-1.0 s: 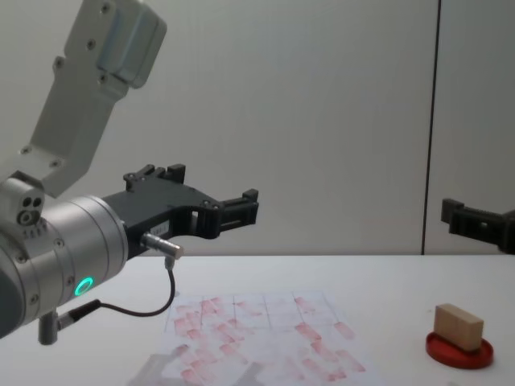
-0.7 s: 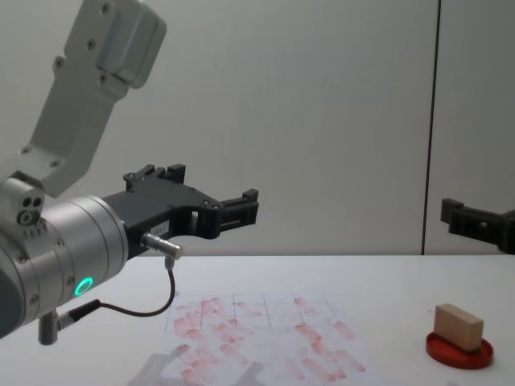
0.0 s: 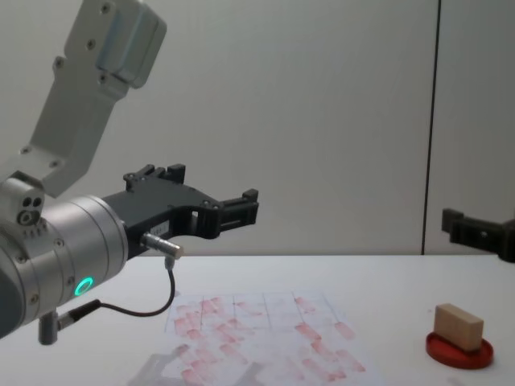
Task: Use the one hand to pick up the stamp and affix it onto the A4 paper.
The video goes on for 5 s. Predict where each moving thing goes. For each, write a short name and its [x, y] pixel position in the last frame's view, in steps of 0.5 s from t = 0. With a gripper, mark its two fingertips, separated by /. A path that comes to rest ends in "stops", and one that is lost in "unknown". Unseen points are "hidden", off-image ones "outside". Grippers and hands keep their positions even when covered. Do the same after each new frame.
wooden block stamp: [459, 327] [459, 327] [459, 327] [459, 327] [459, 327] [459, 328] [460, 328] [447, 307] [399, 270] [363, 305] [344, 341]
robot's right gripper: [441, 219]/[510, 207] [444, 250]/[508, 237] [438, 275]/[500, 260] [435, 297]/[495, 282] [433, 309]/[491, 295] [441, 314]/[475, 306] [447, 317]/[461, 314] [436, 296]/[449, 292] [390, 259]/[404, 255] [348, 290]/[362, 285] [333, 332]/[346, 325]

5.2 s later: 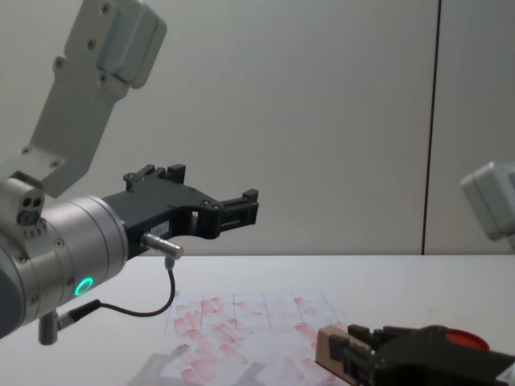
wooden block stamp: [340, 356] [339, 380] [337, 384] [339, 358] [360, 318] [413, 281] [453, 287] [466, 306] [465, 321] [469, 327] [469, 327]
robot's right gripper: [331, 345]/[344, 338] [329, 369]/[342, 361] [327, 379]/[341, 371] [324, 376]/[338, 368] [346, 299]/[359, 293] [410, 265]/[423, 260] [448, 276]/[461, 272] [455, 297]/[468, 293] [446, 310]/[465, 304] [434, 302]/[480, 288] [439, 272]/[499, 256]

